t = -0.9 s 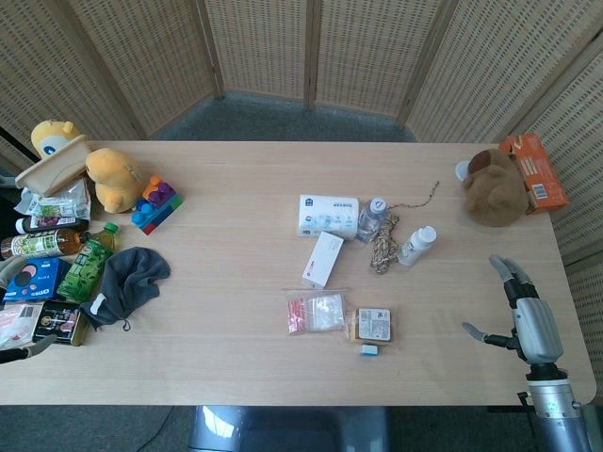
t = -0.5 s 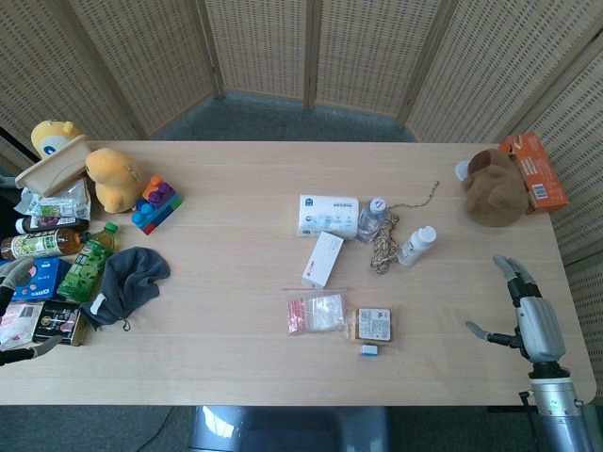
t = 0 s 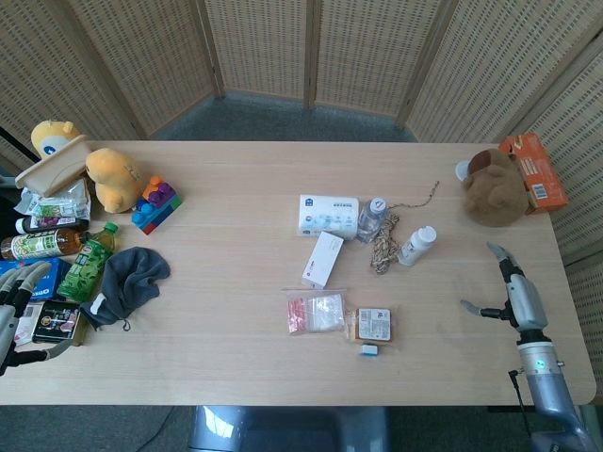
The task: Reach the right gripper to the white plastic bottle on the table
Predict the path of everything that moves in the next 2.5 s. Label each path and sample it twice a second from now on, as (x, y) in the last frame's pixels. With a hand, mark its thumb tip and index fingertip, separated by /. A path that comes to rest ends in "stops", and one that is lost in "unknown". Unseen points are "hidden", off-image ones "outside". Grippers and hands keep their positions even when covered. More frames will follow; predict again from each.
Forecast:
left robot hand: (72, 340)/(51, 264) (73, 335)/(56, 263) (74, 332)/(54, 261) (71, 329)/(51, 258) (70, 325)/(48, 254) (70, 324)/(47, 253)
right robot hand: (461, 300)/(487, 243) (437, 281)/(463, 234) (414, 266)/(438, 221) (399, 260)/(423, 217) (399, 252)/(415, 229) (405, 244)/(417, 231)

